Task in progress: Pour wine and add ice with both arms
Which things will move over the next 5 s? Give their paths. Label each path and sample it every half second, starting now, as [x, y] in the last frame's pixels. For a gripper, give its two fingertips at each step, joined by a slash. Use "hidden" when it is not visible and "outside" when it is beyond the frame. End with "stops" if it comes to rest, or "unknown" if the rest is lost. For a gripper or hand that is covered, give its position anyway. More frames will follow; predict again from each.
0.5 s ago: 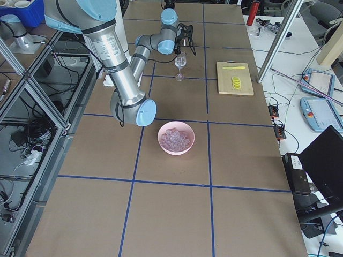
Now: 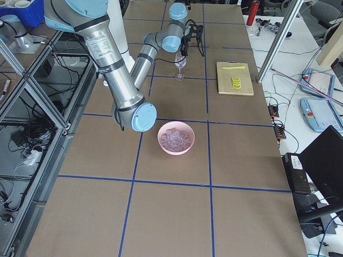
robot's left gripper: [192, 5]/[188, 11] outside/[202, 3] outside outside outside outside stops
robot's right gripper: [188, 42]/[186, 55] [200, 60]/[200, 72] [208, 92]/[212, 104] [210, 128]/[216, 144] [203, 149]/[208, 167] [200, 159]/[203, 178] [200, 165]/[202, 184] stops

